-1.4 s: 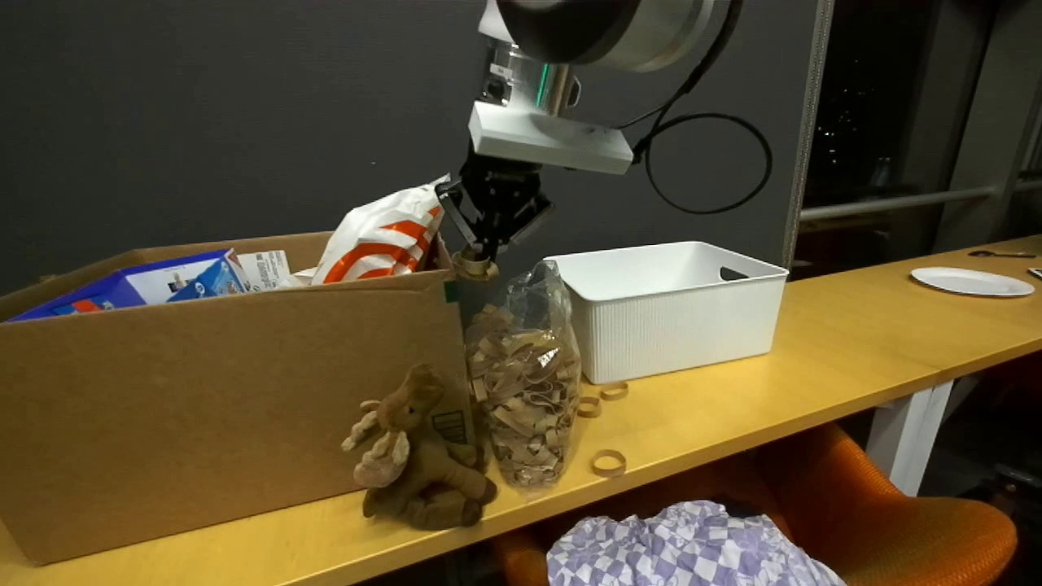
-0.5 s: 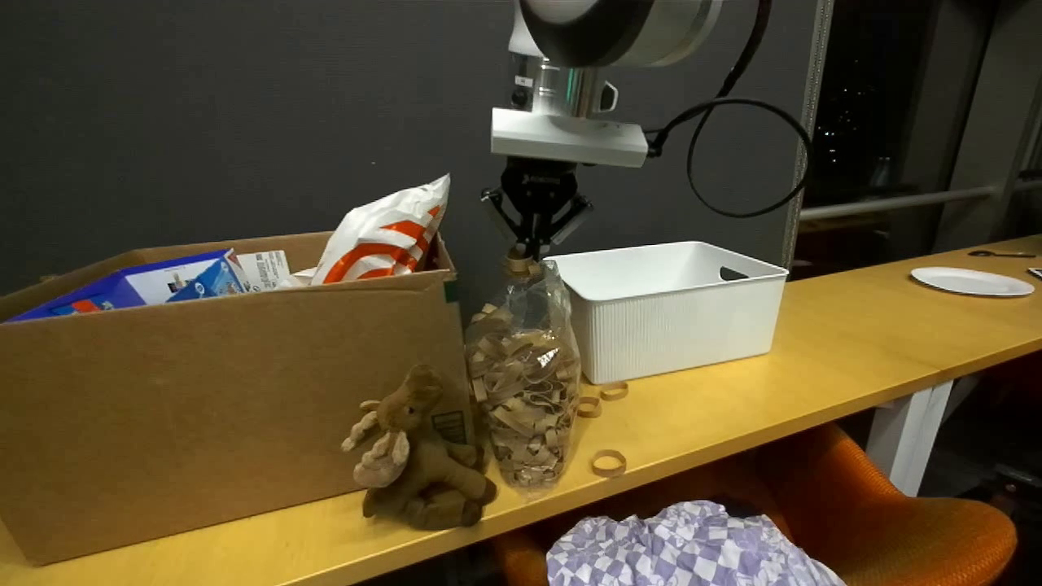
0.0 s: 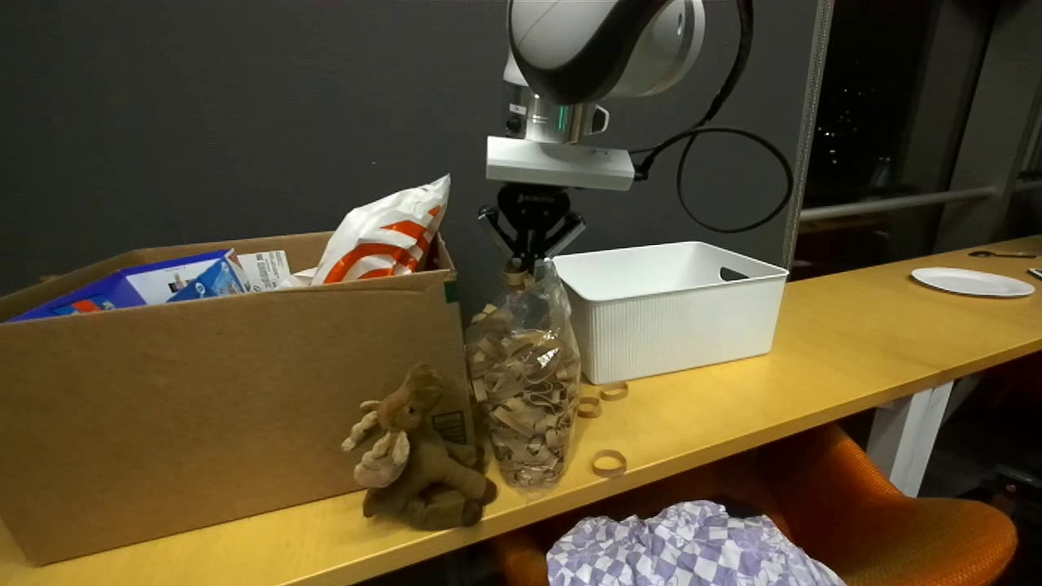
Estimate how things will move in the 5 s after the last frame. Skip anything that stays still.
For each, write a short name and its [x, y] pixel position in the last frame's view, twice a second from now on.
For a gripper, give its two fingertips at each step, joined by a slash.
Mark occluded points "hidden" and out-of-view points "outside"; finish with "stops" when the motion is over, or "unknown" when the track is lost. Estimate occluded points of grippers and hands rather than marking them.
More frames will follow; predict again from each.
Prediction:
tan rubber band: [519, 278] [522, 305] [525, 331] [526, 342] stops
gripper: [527, 279]/[525, 279] [516, 291]/[511, 291] [539, 266]/[495, 265] [604, 195]/[537, 192] [674, 269]/[614, 271] [655, 351]/[598, 358] [654, 374]/[601, 386] [632, 372]/[582, 385] [622, 379]/[574, 393] [619, 388]/[576, 401] [598, 397]/[582, 402]

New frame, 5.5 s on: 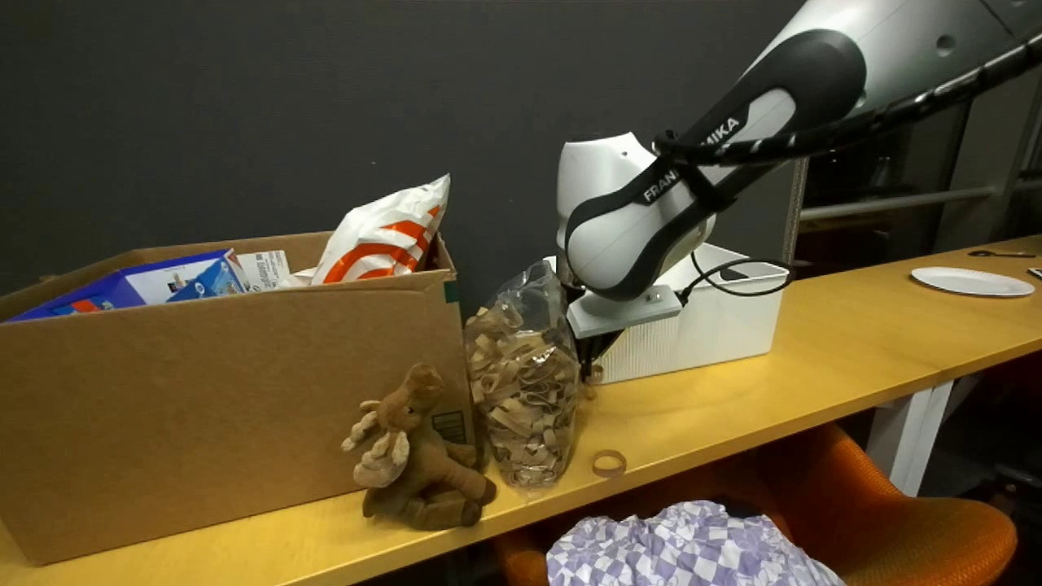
tan rubber band: [593, 374] [604, 316] [593, 249] [568, 247] [547, 266] [530, 283] [512, 313] [505, 327] stops
tan rubber band: [588, 389] [598, 330] [583, 263] [556, 264] [535, 282] [517, 295] [500, 317] [493, 327] stops
gripper: [584, 376]/[582, 376] [598, 322]/[596, 322] [582, 246]/[580, 246] [550, 240]/[548, 241] [525, 271]/[523, 272] [508, 278]/[505, 278] [526, 257]/[488, 262] [589, 229]/[518, 235] [671, 277]/[594, 291] [716, 325]/[642, 342] [684, 373]/[619, 388]

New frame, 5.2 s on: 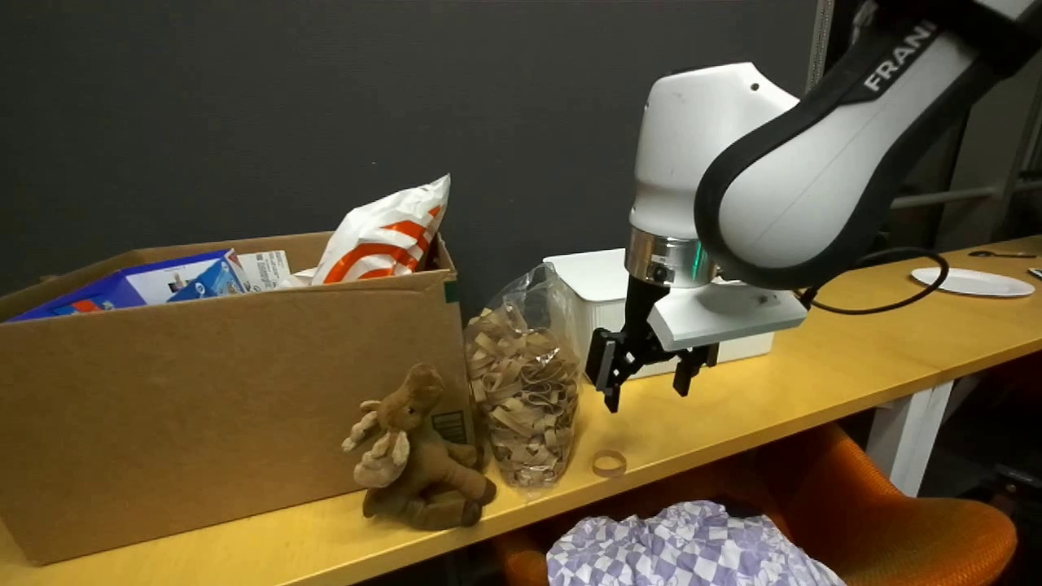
tan rubber band: [609, 462] [609, 462] [609, 462] [609, 462] [609, 462] [609, 462] [613, 457] [608, 454] [614, 391] [583, 352] [546, 316]
gripper: [676, 390]/[613, 405] [678, 423]/[621, 441] [672, 429]/[620, 450] [676, 434]/[625, 456] [662, 436]/[611, 459] [642, 447]/[599, 465] [624, 452]/[610, 458] [610, 450]/[609, 450] [619, 391]/[618, 391] [623, 304]/[622, 304] [575, 249]/[574, 249]

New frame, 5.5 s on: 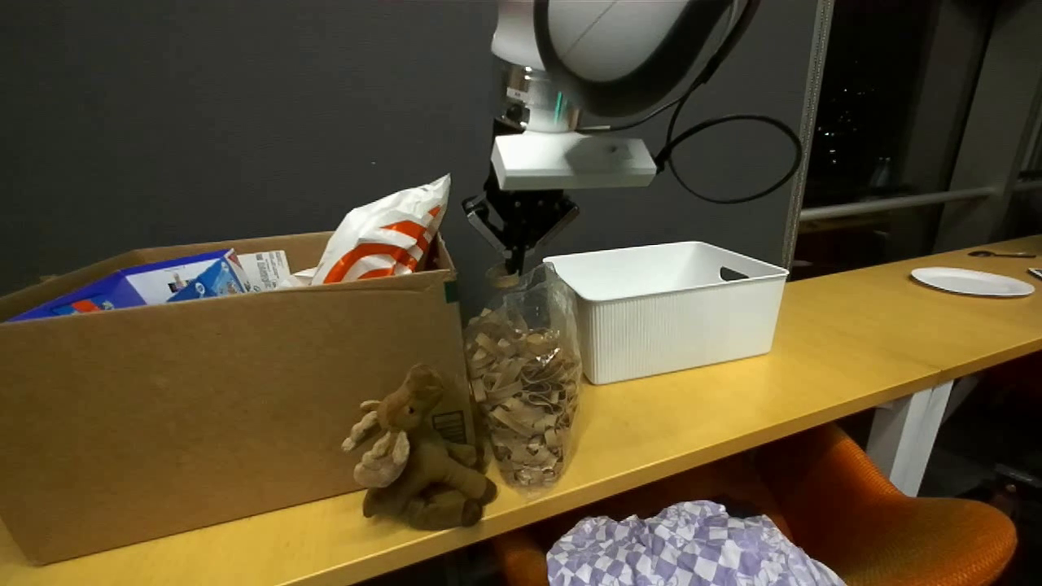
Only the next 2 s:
tan rubber band: [506, 278] [512, 293] [521, 324] [521, 334] [521, 334]
gripper: [514, 268]/[514, 269] [514, 285]/[513, 285] [543, 278]/[522, 281] [576, 237]/[516, 243] [679, 212]/[603, 219]

